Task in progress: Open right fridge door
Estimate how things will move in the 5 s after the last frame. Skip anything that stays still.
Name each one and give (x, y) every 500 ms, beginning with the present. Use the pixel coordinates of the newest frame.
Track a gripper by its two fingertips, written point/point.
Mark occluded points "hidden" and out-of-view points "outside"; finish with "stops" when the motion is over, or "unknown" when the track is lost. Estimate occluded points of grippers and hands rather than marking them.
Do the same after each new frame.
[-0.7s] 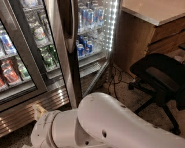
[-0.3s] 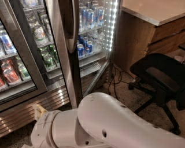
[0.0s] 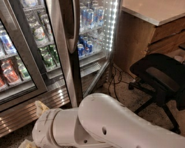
steel-framed glass fridge door: (86, 45) (86, 45) (87, 46) (88, 46) (89, 47) (90, 47) (91, 48) (92, 48) (94, 49) (95, 50) (98, 50)
robot gripper: (36, 102)/(2, 147) (42, 94)/(4, 147) (45, 86)/(5, 136) (47, 79)/(6, 121) (51, 73)/(9, 111) (55, 69)/(11, 102) (54, 66)/(9, 98) (50, 64)/(5, 96) (47, 62)/(3, 92) (44, 59)/(1, 88) (40, 61)/(4, 87)

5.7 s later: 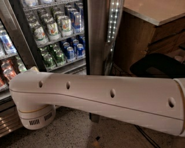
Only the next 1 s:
steel-framed glass fridge door: (102, 51) (117, 52) (139, 53)
robot gripper: (35, 67)/(12, 87) (37, 74)/(16, 91) (48, 84)/(25, 101)

